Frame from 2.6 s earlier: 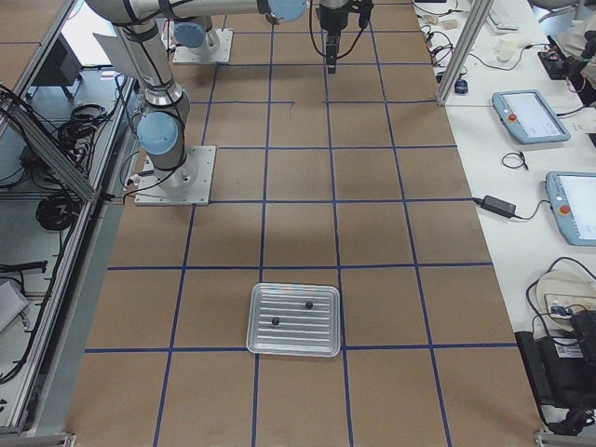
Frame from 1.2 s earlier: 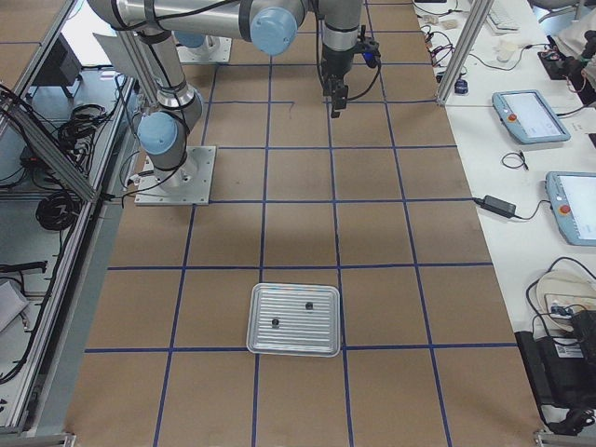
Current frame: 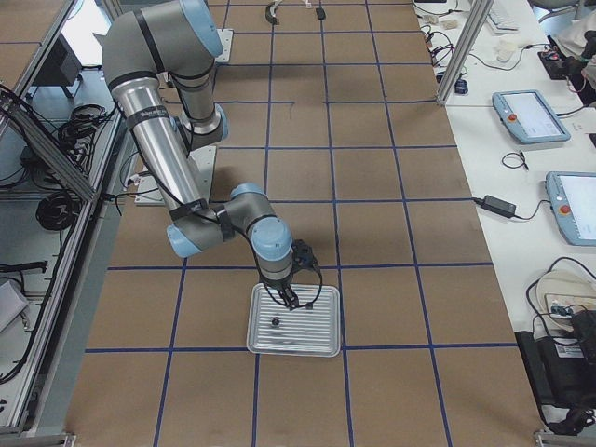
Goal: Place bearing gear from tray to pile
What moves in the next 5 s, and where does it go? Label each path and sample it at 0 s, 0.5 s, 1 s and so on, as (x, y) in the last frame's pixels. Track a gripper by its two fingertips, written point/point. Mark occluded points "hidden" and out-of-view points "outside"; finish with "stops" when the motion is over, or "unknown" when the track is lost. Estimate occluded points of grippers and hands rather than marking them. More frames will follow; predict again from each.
small black bearing gear: (276, 322) (276, 322) (276, 322) (276, 322) (276, 322) (278, 318) (281, 314) (285, 278) (293, 220) (303, 156) (310, 123)
robot's right gripper: (274, 281)/(289, 305) (273, 301)/(289, 322) (270, 305)/(284, 325) (269, 309)/(281, 327) (269, 311)/(278, 325) (269, 317)/(273, 324) (271, 312)/(275, 318) (278, 281)/(282, 288) (283, 220)/(286, 227) (300, 155)/(302, 160) (314, 101)/(315, 105)

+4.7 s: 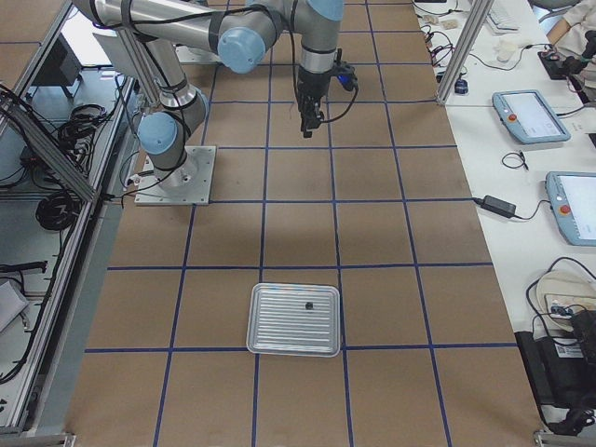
small black bearing gear: (306, 134) (312, 117) (318, 101) (324, 84) (323, 91) (322, 99) hidden hidden hidden (322, 100) (323, 96)
robot's left gripper: outside outside outside outside outside/(314, 2) (321, 4)/(320, 17) (330, 39)/(327, 51) (327, 69)/(323, 81) (328, 86)/(323, 99) (326, 91)/(322, 101) (324, 92)/(320, 101)
robot's right gripper: (305, 132)/(307, 137) (320, 88)/(321, 93) (324, 74)/(324, 78) (323, 81)/(323, 85) (324, 74)/(325, 86) (320, 78)/(324, 95) (315, 124)/(325, 142) (312, 220)/(328, 240) (305, 277)/(319, 298) (302, 292)/(315, 311) (309, 292)/(323, 310)

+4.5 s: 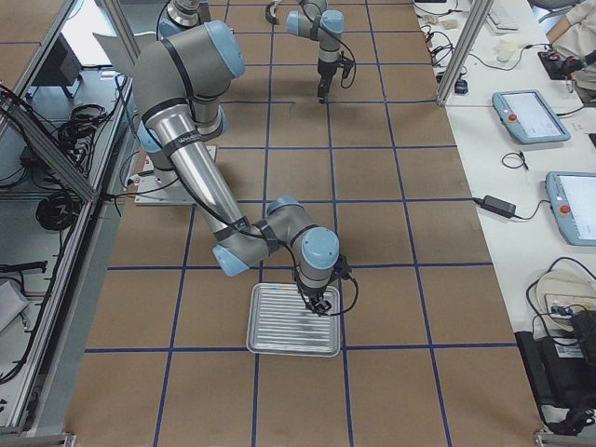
small black bearing gear: (322, 100) (323, 96) (323, 92) (324, 89) (332, 52) hidden hidden hidden hidden hidden hidden
small black bearing gear: (309, 305) hidden hidden hidden hidden hidden hidden (314, 199) (316, 153) (319, 107) (321, 89)
robot's left gripper: (326, 91)/(322, 101) (324, 92)/(320, 101) (323, 95)/(321, 99) (325, 88)/(324, 91) (333, 50)/(332, 53) (334, 18)/(333, 20) outside/(320, 1) outside (298, 2)/(298, 4) (298, 8)/(298, 10) (299, 2)/(300, 8)
robot's right gripper: (302, 292)/(315, 311) (309, 292)/(323, 310) (308, 293)/(321, 311) (305, 297)/(317, 314) (305, 303)/(312, 313) (302, 306)/(307, 312) (305, 267)/(309, 274) (308, 191)/(310, 198) (312, 134)/(314, 140) (317, 98)/(317, 102) (324, 80)/(323, 84)

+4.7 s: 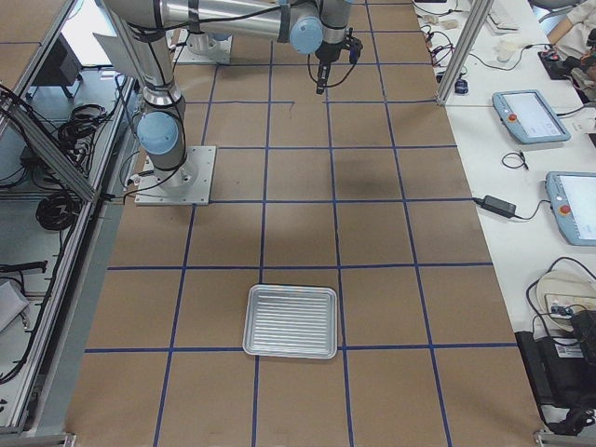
small black bearing gear: (319, 91) (322, 87) (324, 83) (333, 93) (341, 105) stops
robot's left gripper: (298, 8)/(298, 10) outside/(303, 4) outside/(321, 2) (332, 8)/(329, 17) (334, 15)/(331, 25) (341, 28)/(339, 39) (339, 45)/(343, 57) (341, 64)/(352, 75) (337, 79)/(351, 89) (334, 86)/(349, 95) (332, 91)/(347, 100)
robot's right gripper: (319, 89)/(319, 93) (325, 78)/(324, 82) (325, 78)/(324, 82) (326, 78)/(325, 83) (328, 72)/(324, 86) (331, 75)/(329, 90) (335, 70)/(334, 86) (337, 50)/(336, 67) stops

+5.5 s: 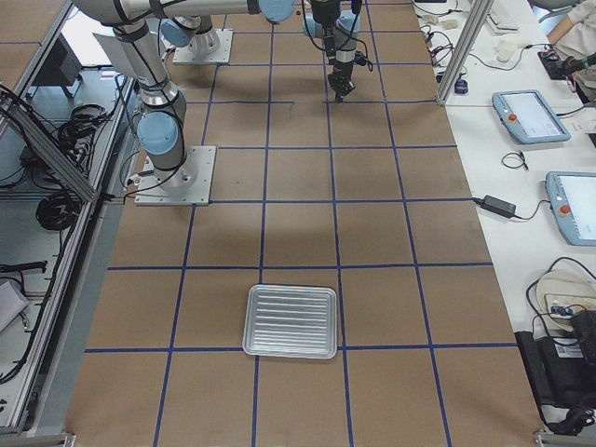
robot's left gripper: (337, 98)/(341, 100) (340, 95)/(342, 96) (344, 67)/(345, 69) (332, 32)/(333, 34) (316, 14)/(316, 16) (301, 5)/(301, 7) (300, 6)/(301, 8) (299, 10)/(299, 11) (298, 10)/(298, 11) (298, 10)/(298, 13) (299, 3)/(301, 11)

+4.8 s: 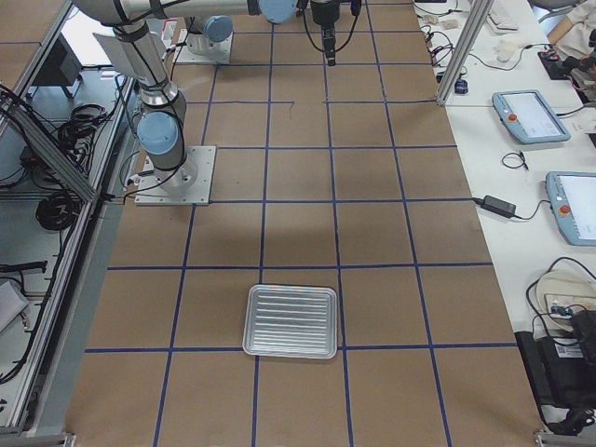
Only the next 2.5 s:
robot's left gripper: (298, 8)/(299, 13) outside/(309, 2) outside outside outside outside

